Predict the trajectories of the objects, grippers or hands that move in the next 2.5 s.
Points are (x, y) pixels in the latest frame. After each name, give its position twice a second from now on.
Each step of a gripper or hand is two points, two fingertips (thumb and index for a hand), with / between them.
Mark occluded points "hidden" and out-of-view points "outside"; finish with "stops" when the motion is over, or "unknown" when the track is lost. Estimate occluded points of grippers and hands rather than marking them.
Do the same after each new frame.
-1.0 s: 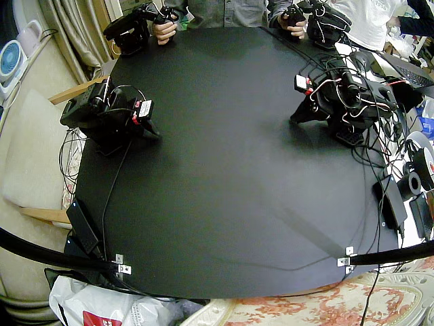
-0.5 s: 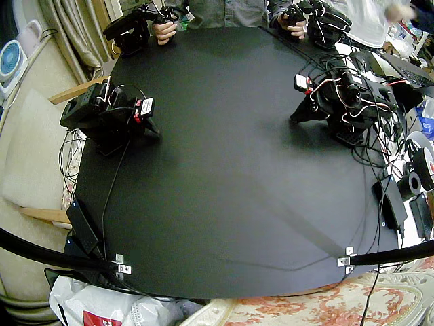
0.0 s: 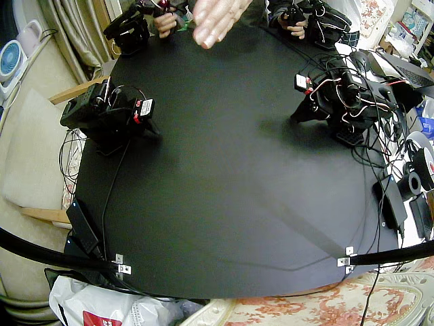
left gripper: (160, 134)/(157, 137) (106, 50)/(106, 57) outside outside outside (150, 111)/(149, 115)
second person's hand: (198, 1)/(197, 23) (186, 0)/(182, 12) (171, 0)/(166, 8) (215, 11)/(213, 18) (299, 30)/(302, 37) (383, 49)/(392, 56)

